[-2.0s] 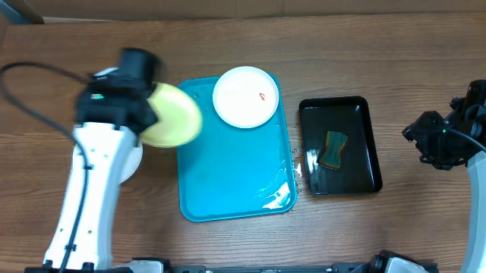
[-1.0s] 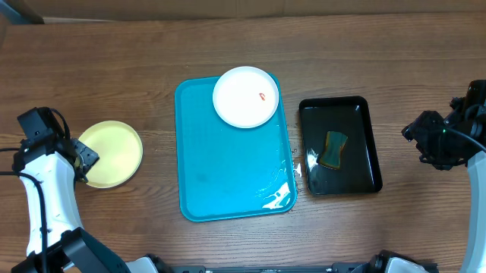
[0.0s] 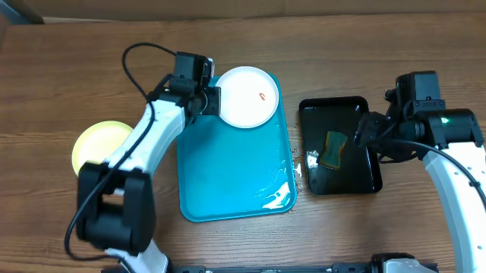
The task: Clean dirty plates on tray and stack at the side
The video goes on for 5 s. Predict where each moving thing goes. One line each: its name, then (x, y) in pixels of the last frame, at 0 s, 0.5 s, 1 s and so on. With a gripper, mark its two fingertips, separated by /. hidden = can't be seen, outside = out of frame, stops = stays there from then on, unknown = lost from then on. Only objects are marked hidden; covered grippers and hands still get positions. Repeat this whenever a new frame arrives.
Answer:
white plate: (246, 97) (246, 112) (242, 136) (240, 143) (242, 151) (243, 151) (244, 151) (251, 151) (261, 151) stops
green and yellow sponge: (333, 149) (333, 149) (333, 149) (332, 152) (329, 153) (293, 149) (248, 155) (262, 161) (282, 158) (297, 155) (318, 157)
teal tray: (235, 147) (235, 147) (235, 147) (235, 147) (235, 147) (235, 147) (235, 147) (238, 147) (244, 147) stops
robot's left gripper: (200, 98)/(217, 99) (222, 118)/(222, 118) (204, 141)/(204, 141) (207, 142)/(207, 142) (207, 150)/(208, 150) (208, 150)/(208, 150) (210, 151)/(210, 151) (209, 153)/(210, 153) (205, 153)/(205, 153) (216, 149)/(216, 149) (225, 145)/(240, 145)
robot's right gripper: (354, 134)/(377, 144) (354, 135)/(377, 145) (350, 139)/(372, 149) (327, 151)/(341, 154) (339, 163)/(339, 163) (291, 137)/(291, 137) (249, 163)/(249, 163) (266, 162)/(266, 162) (291, 156)/(291, 156) (302, 148)/(302, 148) (336, 137)/(338, 138)

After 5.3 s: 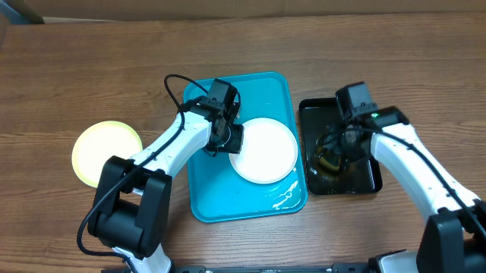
white plate: (264, 151) (264, 151) (255, 144) (279, 126) (302, 109) (326, 91) (323, 92) (297, 100) (204, 111) (111, 139) (105, 152)
green and yellow sponge: (330, 159) (330, 158) (335, 150) hidden hidden hidden hidden hidden (336, 150) stops
robot's left gripper: (225, 144)/(238, 145) (225, 150)/(232, 151) (224, 134)/(224, 134) (274, 81)/(274, 81) (309, 81)/(309, 81) (315, 77)/(315, 77) (314, 77)/(314, 77) (288, 88)/(288, 88) (166, 106)/(166, 106) (64, 156)/(64, 156) (69, 179)/(81, 166)
robot's right gripper: (335, 145)/(342, 148) (331, 156)/(346, 161) (349, 132)/(374, 143) (416, 136)/(437, 160) (422, 136)/(442, 163) stops

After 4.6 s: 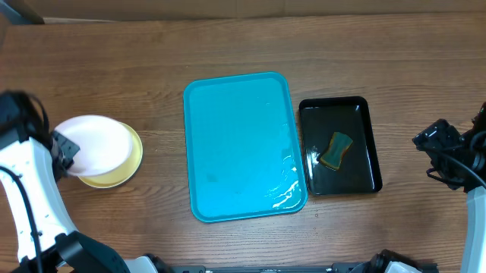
white plate: (93, 146) (108, 154) stops
robot's left gripper: (59, 166)/(59, 166) (66, 185)/(85, 162) (104, 121)/(143, 107) (159, 118)/(201, 124) (160, 118)/(201, 123) (160, 118)/(201, 123) (160, 117)/(201, 123) (160, 117)/(201, 123) (160, 117)/(201, 123) (147, 103)/(194, 113) (144, 143)/(189, 151)
robot's right gripper: (421, 136)/(442, 164) (420, 136)/(442, 164) (373, 127)/(400, 142) (327, 139)/(360, 140) (329, 136)/(363, 135) (366, 149)/(409, 147) (360, 155)/(400, 152) (355, 154)/(393, 152) stops

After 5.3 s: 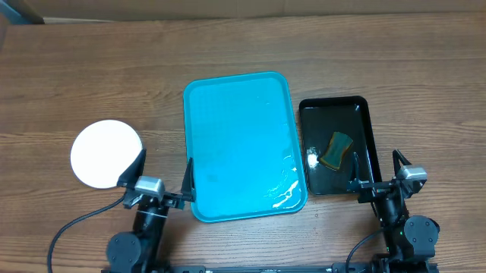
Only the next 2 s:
robot's left gripper: (146, 151)/(190, 158) (156, 159)/(195, 164) stops

